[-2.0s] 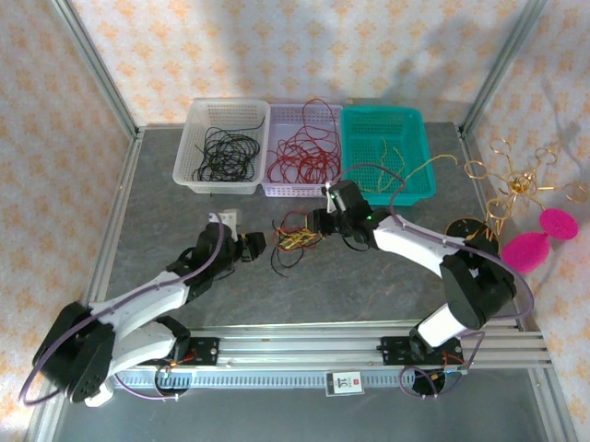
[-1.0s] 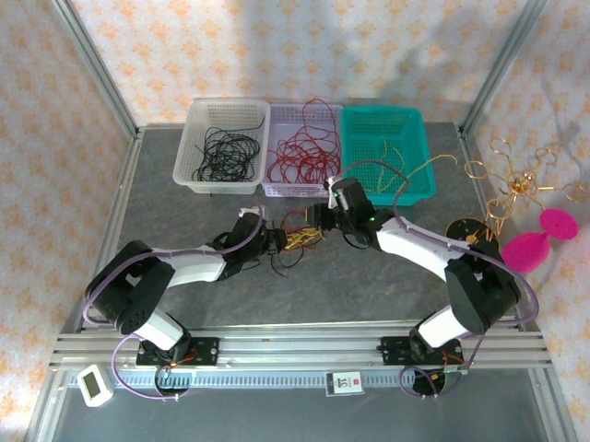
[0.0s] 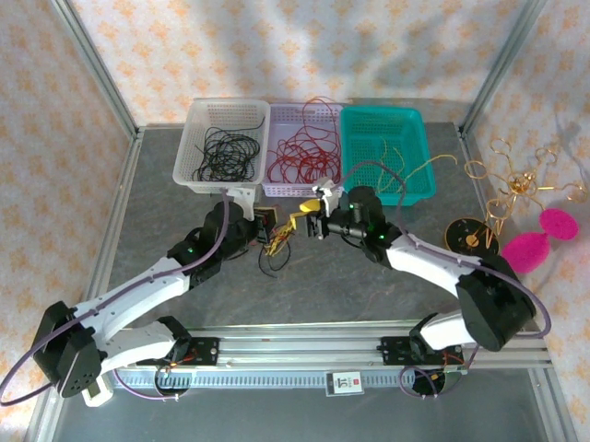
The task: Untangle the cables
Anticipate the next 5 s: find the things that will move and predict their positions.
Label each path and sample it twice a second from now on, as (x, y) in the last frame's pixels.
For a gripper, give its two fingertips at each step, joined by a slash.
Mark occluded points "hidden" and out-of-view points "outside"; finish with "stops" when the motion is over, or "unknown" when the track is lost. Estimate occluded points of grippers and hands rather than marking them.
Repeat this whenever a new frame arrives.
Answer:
red cable: (279, 235) (271, 227) (269, 178) (277, 137) (286, 97) (294, 56) (312, 111) (312, 154) stops
black cable: (275, 255) (275, 253) (275, 240) (274, 244) (274, 248) stops
black cable: (277, 241) (273, 238) (267, 226) (269, 228) stops
yellow cable: (279, 239) (275, 234) (265, 231) (268, 234) (270, 237) stops
robot's left gripper: (273, 210)/(274, 210) (276, 205)/(276, 205) (256, 154)/(256, 154) (229, 90)/(230, 90) (260, 55)/(261, 56) (283, 43)/(284, 43) (298, 95)/(299, 95) (295, 139)/(307, 140) (261, 154)/(279, 154) (233, 235)/(247, 233) (228, 237)/(241, 234)
robot's right gripper: (292, 217)/(301, 208) (273, 216)/(280, 209) (269, 217)/(278, 214) (282, 227)/(292, 225) (311, 197)/(324, 195) (344, 209)/(359, 208) (343, 213)/(359, 212) (340, 219)/(356, 218) (328, 218)/(344, 217) (278, 245)/(289, 240) (258, 252)/(269, 248)

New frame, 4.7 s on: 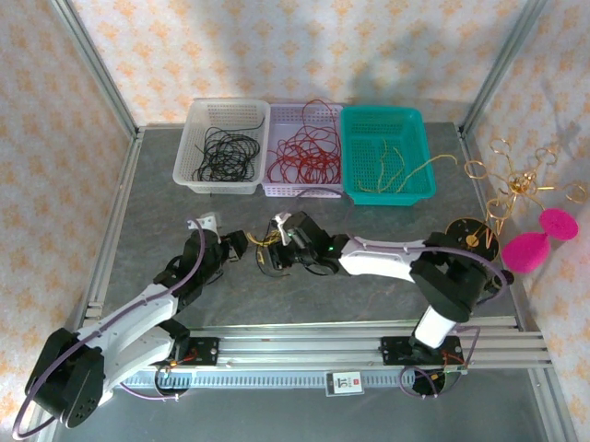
black cable: (274, 251) (271, 250) (271, 250) (271, 250) (271, 250) (272, 243) (274, 235) (274, 224) (271, 199) (266, 177) (251, 166)
robot's left gripper: (229, 237)/(242, 233) (226, 237)/(239, 233) (228, 243)/(238, 240) (245, 259)/(257, 256) (257, 250)/(267, 248) (258, 248)/(265, 246) (267, 228)/(268, 228) (266, 209)/(267, 209) (272, 195)/(272, 195) (256, 150)/(257, 150) (215, 85)/(215, 85)
robot's right gripper: (264, 254)/(276, 249) (259, 253)/(268, 250) (271, 253)/(279, 250) (285, 248)/(294, 245) (292, 249)/(301, 247) (293, 249)/(303, 247) (296, 236)/(308, 231) (279, 247)/(288, 232) (269, 244)/(275, 229) (275, 256)/(281, 245) (289, 257)/(297, 247)

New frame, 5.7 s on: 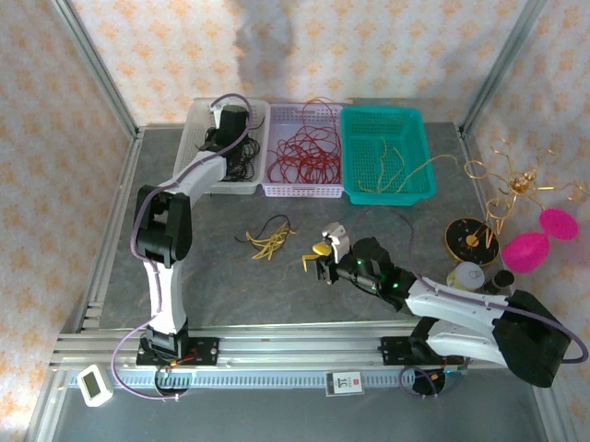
black cable: (265, 230) (265, 230) (265, 230) (265, 230) (265, 230) (265, 230) (265, 230) (265, 231) (260, 229) (244, 217) (253, 202)
yellow cable: (270, 242) (270, 242) (270, 242) (270, 242) (270, 242) (270, 242) (270, 242) (271, 243) (267, 242) (250, 234) (258, 231)
robot's left gripper: (223, 126)/(224, 126) (211, 140)/(229, 135) (206, 153)/(224, 147) (215, 238)/(226, 229) (225, 249)/(231, 234) (235, 253)/(240, 238) (239, 252)/(243, 240) (240, 251)/(241, 247) (233, 230)/(233, 229) (221, 191)/(221, 191) (242, 171)/(243, 171)
robot's right gripper: (304, 257)/(314, 248) (301, 257)/(312, 249) (294, 239)/(307, 233) (280, 235)/(292, 228) (286, 245)/(299, 237) (290, 245)/(302, 237) (290, 245)/(303, 236) (290, 245)/(303, 236) (290, 244)/(303, 236) (282, 233)/(294, 222) (255, 216)/(266, 203)

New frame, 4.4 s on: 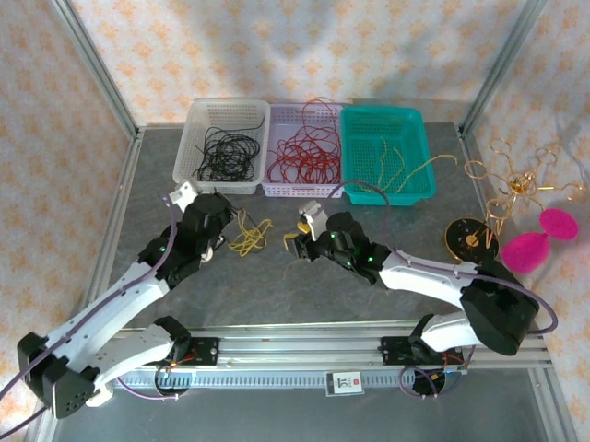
black cable: (242, 219) (252, 203) (250, 184) (250, 174) (279, 236) (299, 273) (299, 273) (301, 264) (301, 245) (296, 234) (291, 212)
yellow cable: (250, 235) (254, 229) (257, 219) (248, 208) (258, 238) (262, 239) (262, 239) (267, 237) (279, 234) (282, 234) (277, 239)
robot's left gripper: (220, 197)/(220, 197) (242, 173)/(242, 173) (244, 159)/(245, 159) (233, 122)/(234, 122) (239, 122)/(240, 122) (252, 202)/(253, 202) (252, 207)/(255, 206) (247, 206)/(258, 206) (270, 204)/(288, 215) (277, 209)/(290, 221) (276, 214)/(284, 218)
robot's right gripper: (286, 236)/(299, 226) (257, 216)/(268, 203) (245, 193)/(257, 183) (248, 224)/(257, 219) (268, 240)/(281, 231) (285, 238)/(298, 231) (296, 254)/(310, 251) (303, 248)/(303, 248) (298, 218)/(298, 218) (290, 215)/(290, 215) (285, 189)/(285, 189)

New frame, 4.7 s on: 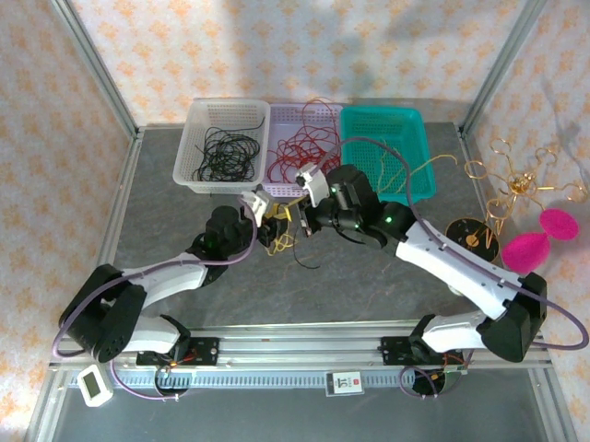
black cable: (295, 230) (289, 201) (284, 180) (285, 194) (289, 191) (299, 187) (292, 201) (267, 187) (234, 157) (219, 144) (224, 147)
yellow cable: (280, 235) (274, 242) (269, 249) stops
robot's left gripper: (278, 206)/(289, 214) (272, 223)/(280, 226) (262, 212)/(274, 217) (255, 187)/(277, 197) (247, 200)/(270, 210) (246, 203)/(269, 211) (261, 194)/(278, 205) (256, 181)/(256, 181) (187, 110)/(188, 110) (218, 139)/(219, 139) (218, 161)/(231, 156)
robot's right gripper: (288, 208)/(288, 208) (292, 171)/(292, 171) (302, 158)/(302, 158) (292, 186)/(292, 186) (303, 177)/(303, 177) (312, 172)/(312, 172) (299, 194)/(299, 194) (296, 203)/(304, 194) (302, 209)/(313, 201) (304, 217)/(315, 211) (304, 220)/(316, 216)

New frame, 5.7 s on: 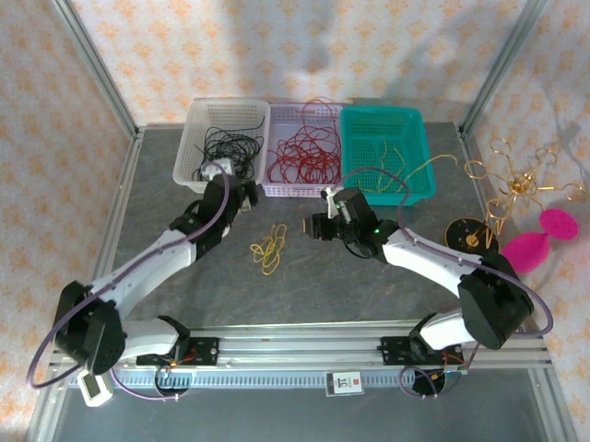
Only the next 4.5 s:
yellow cable: (269, 249) (269, 249) (269, 249) (267, 249) (263, 249) (259, 249) (265, 235) (271, 222) stops
robot's left gripper: (224, 187)/(247, 183) (226, 237)/(241, 234) (242, 255)/(258, 253) (245, 247)/(266, 249) (263, 249)/(267, 250) (267, 236)/(268, 237) (275, 220)/(276, 220) (272, 208)/(273, 209) (270, 205)/(271, 206) (258, 188)/(259, 188)
robot's right gripper: (307, 222)/(320, 220) (315, 226)/(327, 224) (315, 227)/(328, 224) (315, 228)/(327, 225) (313, 230)/(325, 227) (302, 230)/(313, 228) (292, 229)/(301, 227) (285, 238)/(290, 235) (280, 238)/(281, 238) (283, 243)/(283, 243)

